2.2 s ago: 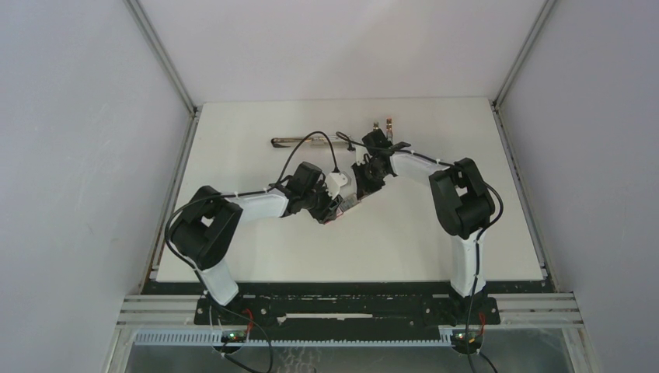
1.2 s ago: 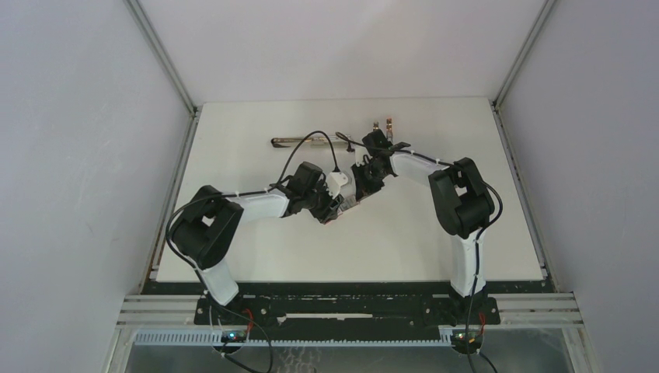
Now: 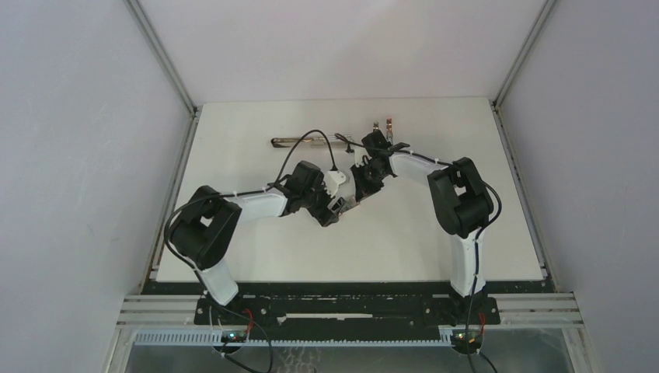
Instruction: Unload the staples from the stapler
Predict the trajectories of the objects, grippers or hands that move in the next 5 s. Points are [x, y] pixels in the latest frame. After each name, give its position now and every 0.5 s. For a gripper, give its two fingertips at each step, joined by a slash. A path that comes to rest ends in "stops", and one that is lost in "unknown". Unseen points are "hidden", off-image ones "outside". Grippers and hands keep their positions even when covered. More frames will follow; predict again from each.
red and white staple box: [332, 214] [332, 214] [339, 212] [348, 208] [355, 206] stops
small cardboard tray of staples: [349, 204] [348, 204] [357, 200] [368, 195] [376, 192] [374, 194] stops
robot's left gripper: [325, 203]/[338, 219] [321, 207]/[332, 220] [323, 210]/[332, 220] [332, 209]/[338, 217] [352, 203]/[358, 211] stops
robot's right gripper: [357, 200]/[357, 200] [357, 199]/[357, 199] [364, 196]/[364, 195] [382, 185]/[382, 185] [387, 191]/[387, 191] [384, 192]/[385, 192] stops

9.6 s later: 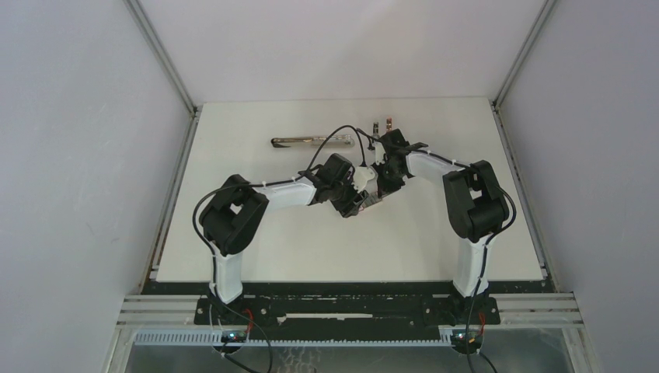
small cardboard tray of staples: [371, 199] [370, 199] [370, 199] [370, 199] [369, 199] [368, 200] [364, 202] [361, 204] stops
robot's right gripper: [379, 197]/[380, 197] [378, 196]/[379, 196] [378, 196]/[378, 196] [377, 196]/[378, 195] [376, 196]/[377, 196] [375, 197]/[375, 197] [370, 200]/[371, 200] [364, 203]/[365, 203] [364, 203]/[365, 203] [366, 201]/[369, 200] [361, 205]/[365, 204]

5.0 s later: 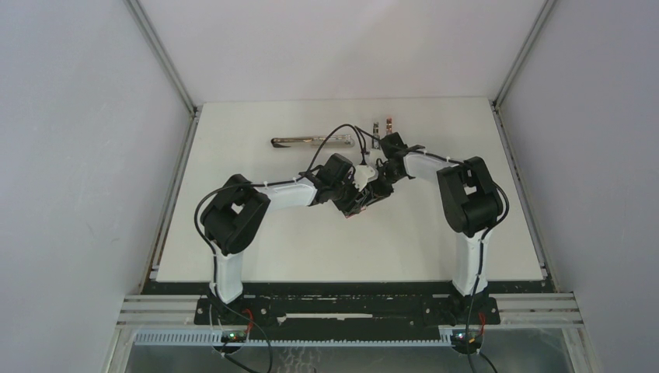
red and white staple box: [354, 208] [354, 208] [354, 208] [355, 207] [352, 203] [339, 192] [326, 181] [321, 173] [325, 173] stops
robot's left gripper: [353, 204]/[360, 212] [353, 204]/[360, 212] [352, 202]/[361, 213] [343, 200]/[352, 214] [345, 204]/[351, 213] [337, 197]/[345, 204] [296, 178]/[312, 181] [308, 179]/[327, 181] [320, 182]/[341, 185] [332, 186]/[352, 190] [335, 182]/[353, 188]
robot's right gripper: [362, 204]/[365, 204] [359, 205]/[363, 205] [361, 205]/[366, 204] [380, 189]/[385, 189] [399, 176]/[405, 176] [400, 176]/[406, 176] [400, 175]/[406, 175] [400, 175]/[405, 175] [400, 175]/[406, 175] [401, 174]/[407, 174] [397, 173]/[412, 169]

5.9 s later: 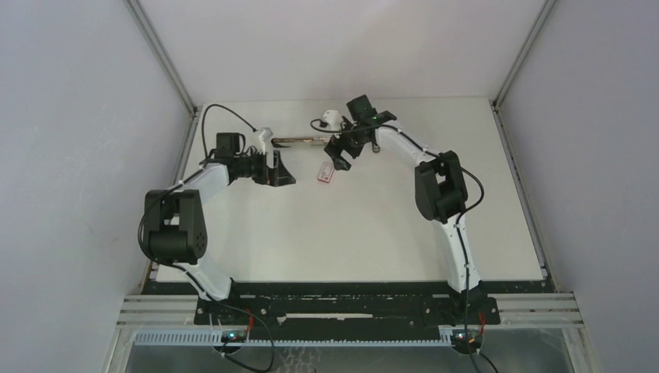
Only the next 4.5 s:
robot's left gripper: [280, 177]/[295, 181] [277, 180]/[292, 185] [278, 180]/[292, 186] [279, 181]/[293, 186] [279, 182]/[293, 187] [280, 183]/[294, 187] [280, 183]/[294, 187] [280, 183]/[294, 187] [254, 169]/[274, 178] [207, 181]/[238, 188]
robot's right gripper: [336, 168]/[346, 148] [328, 177]/[338, 157] [326, 178]/[336, 159] [326, 183]/[335, 163] [325, 184]/[333, 163] [325, 182]/[331, 166] [325, 182]/[330, 167] [325, 186]/[330, 163] [364, 159]/[384, 134] [420, 187]/[451, 175]

